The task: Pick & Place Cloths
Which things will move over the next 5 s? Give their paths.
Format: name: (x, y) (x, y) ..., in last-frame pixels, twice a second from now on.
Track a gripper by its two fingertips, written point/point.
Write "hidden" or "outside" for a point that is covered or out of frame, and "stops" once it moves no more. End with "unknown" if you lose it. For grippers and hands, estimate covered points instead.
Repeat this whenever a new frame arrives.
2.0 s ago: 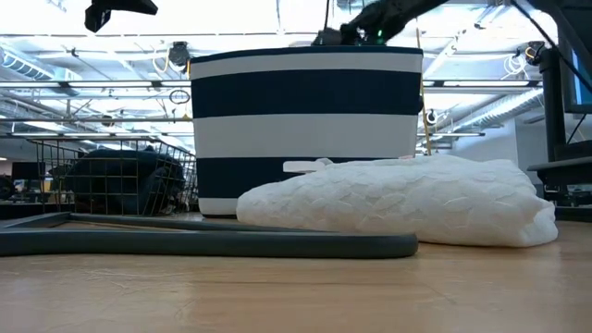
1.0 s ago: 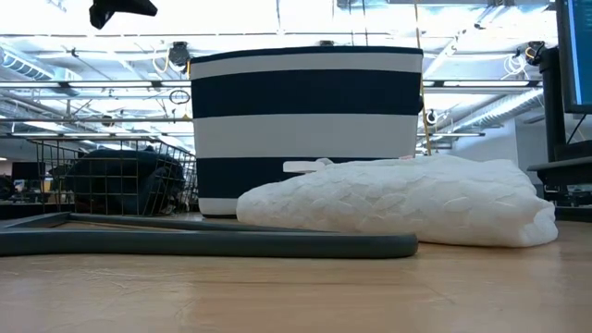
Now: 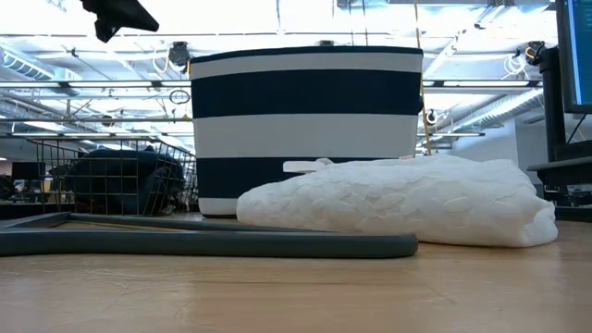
white folded cloth: (403, 201) (403, 201) (403, 201) (403, 201) (403, 203) (402, 205) (404, 201) (414, 178) (382, 117) (321, 31) (292, 5)
robot's left gripper: (160, 31)/(160, 29) (159, 26)/(159, 25) (152, 16)/(151, 15) (150, 16)/(150, 14) (149, 25)/(148, 23) (134, 16)/(133, 14) (114, 17)/(113, 15) (137, 59)/(136, 56) (139, 69)/(138, 67) stops
robot's right gripper: outside (446, 22)/(449, 36) (488, 111)/(493, 120) (478, 143)/(483, 153) (473, 193)/(483, 199) (495, 231)/(508, 235) (482, 227)/(484, 228) (465, 154)/(467, 157) (453, 20)/(454, 28) outside outside

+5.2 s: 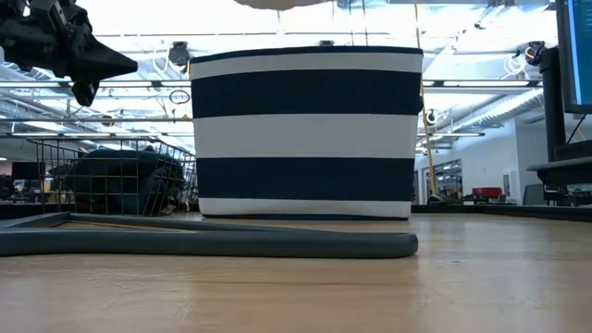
white folded cloth: (284, 1) (290, 22) (296, 43) (298, 68) hidden hidden hidden hidden hidden hidden hidden
robot's left gripper: (139, 68)/(138, 66) (139, 68)/(138, 66) (139, 68)/(138, 66) (139, 69)/(139, 67) (139, 70)/(139, 68) (140, 71)/(140, 70) (140, 72)/(140, 70) (140, 72)/(140, 70) (140, 72)/(140, 70) (136, 87)/(136, 85) (139, 60)/(139, 58)
robot's right gripper: outside outside outside (302, 27)/(302, 30) (313, 73)/(313, 75) (346, 136)/(346, 137) (358, 147)/(359, 148) (354, 145)/(355, 145) (353, 113)/(352, 106) (342, 37)/(346, 32) outside

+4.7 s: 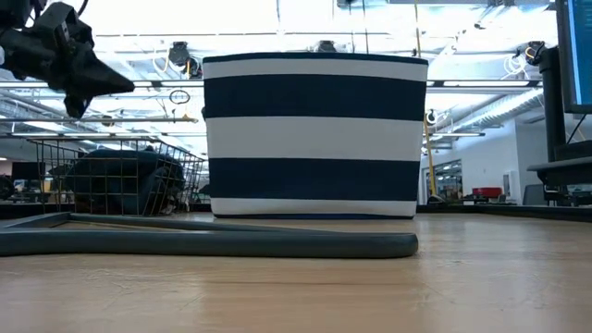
robot's left gripper: (135, 88)/(135, 87) (138, 52)/(137, 51) (135, 44)/(134, 42) (135, 49)/(133, 48) (134, 49)/(133, 47) (133, 61)/(131, 59) (132, 64)/(131, 63) (127, 50)/(125, 49) (133, 41)/(131, 40) (145, 72)/(143, 70) (146, 87)/(145, 86)
robot's right gripper: (350, 3)/(352, 3) outside outside outside outside outside/(503, 0) (537, 10)/(536, 11) (545, 26)/(544, 27) (534, 39)/(534, 40) (518, 57)/(517, 57) (519, 67)/(518, 67)

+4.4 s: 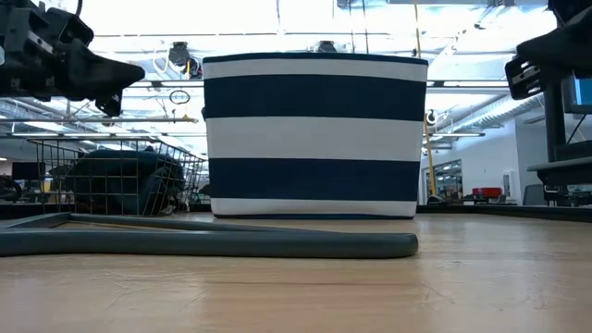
robot's left gripper: (145, 73)/(143, 71) (147, 87)/(145, 86) stops
robot's right gripper: (520, 49)/(519, 50) (519, 62)/(518, 62) (519, 79)/(519, 79) stops

